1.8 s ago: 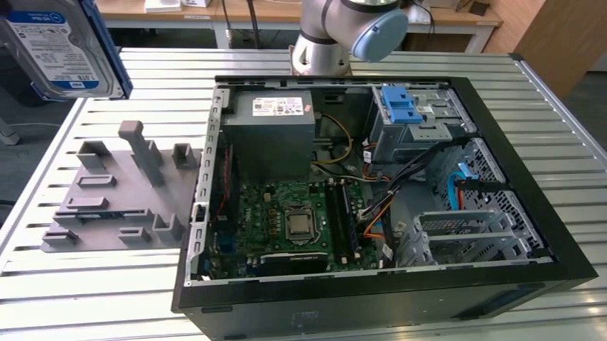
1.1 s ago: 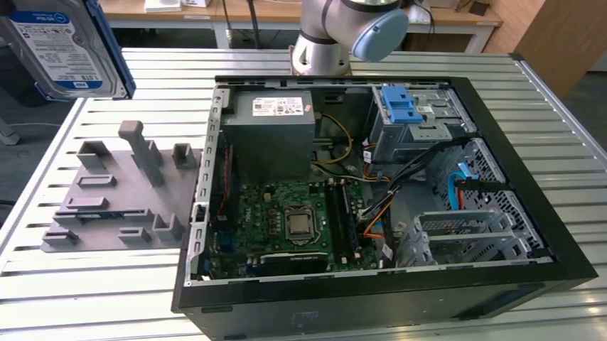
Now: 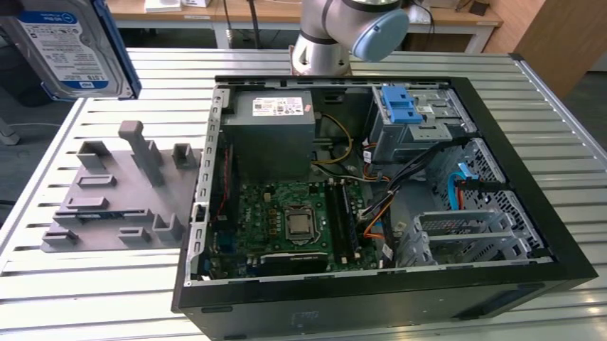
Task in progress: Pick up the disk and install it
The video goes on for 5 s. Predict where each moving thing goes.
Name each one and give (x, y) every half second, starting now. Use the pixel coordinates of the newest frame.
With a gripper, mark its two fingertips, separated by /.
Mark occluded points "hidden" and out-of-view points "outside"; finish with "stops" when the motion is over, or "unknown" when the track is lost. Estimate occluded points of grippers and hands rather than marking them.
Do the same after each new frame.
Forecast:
hard disk in blue caddy: (64, 40) (66, 40) (68, 40) (69, 40) (71, 40) (72, 41) (74, 41) (76, 42) (77, 43) (81, 44) (84, 46)
gripper: (27, 8)/(15, 20) (28, 8)/(16, 20) (29, 8)/(17, 20) (31, 8)/(19, 20) (32, 8)/(20, 20) (34, 8)/(22, 20) (36, 9)/(24, 21) (37, 10)/(25, 23) (40, 11)/(28, 24) (43, 12)/(32, 25) (46, 13)/(35, 25)

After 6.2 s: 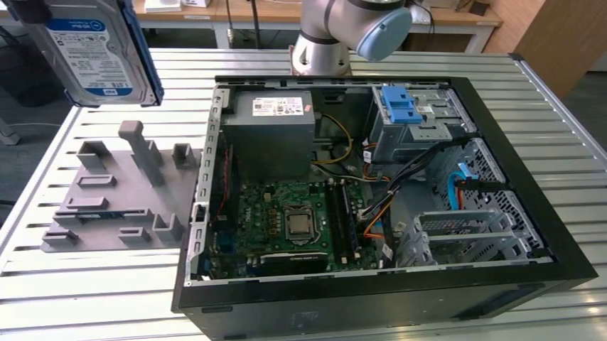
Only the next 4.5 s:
hard disk in blue caddy: (93, 48) (100, 50) (107, 51) (114, 52) (119, 53) (123, 54) (127, 55) (131, 56) (135, 57) (140, 58)
gripper: (55, 14)/(44, 27) (69, 17)/(59, 30) (73, 18)/(63, 31) (78, 19)/(68, 32) (82, 19)/(72, 33) (86, 20)/(77, 34) (90, 21)/(81, 34) (94, 22)/(85, 35) (100, 23)/(91, 36) (104, 24)/(96, 37)

